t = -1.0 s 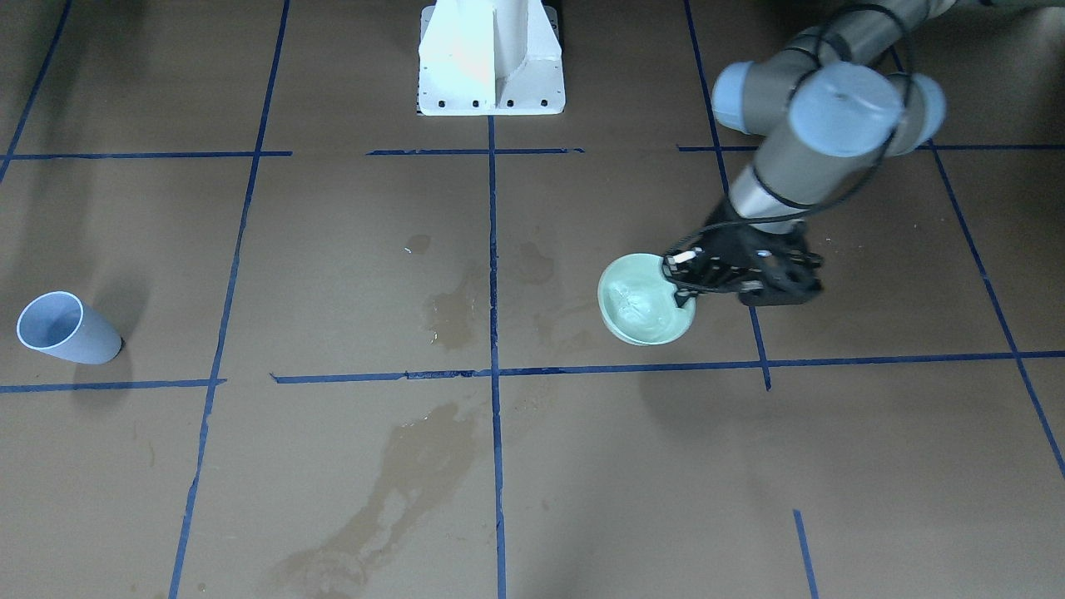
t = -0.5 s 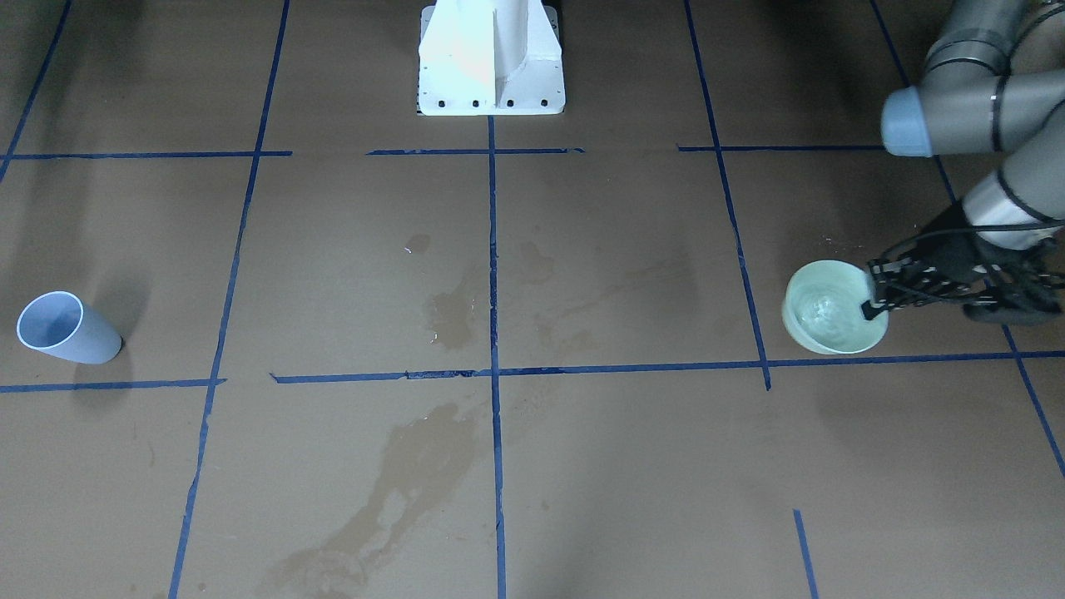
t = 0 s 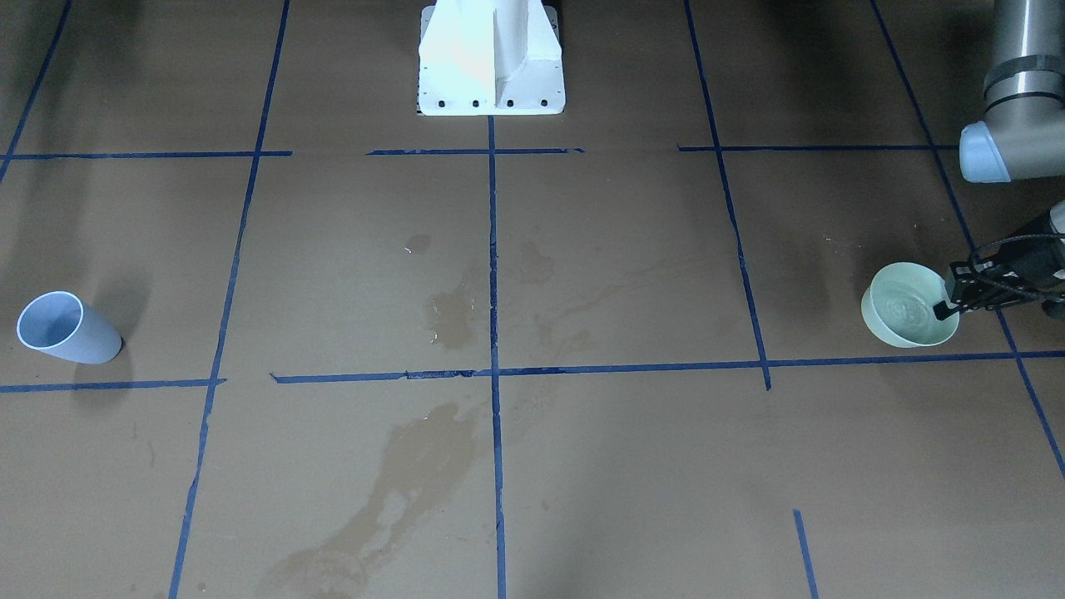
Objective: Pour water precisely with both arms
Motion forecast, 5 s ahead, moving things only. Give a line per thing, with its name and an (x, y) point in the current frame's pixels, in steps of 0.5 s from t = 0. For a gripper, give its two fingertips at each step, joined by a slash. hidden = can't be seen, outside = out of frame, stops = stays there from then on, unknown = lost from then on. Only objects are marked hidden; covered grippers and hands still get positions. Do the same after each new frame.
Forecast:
pale green bowl: (910, 304) (890, 303) (872, 301) (859, 301) stops
robot's left gripper: (936, 317)/(934, 317) (936, 313)/(935, 313) (889, 308)/(888, 308) (885, 308)/(870, 306) (907, 297)/(866, 288) (987, 301)/(940, 289) outside/(1022, 276) outside outside outside outside

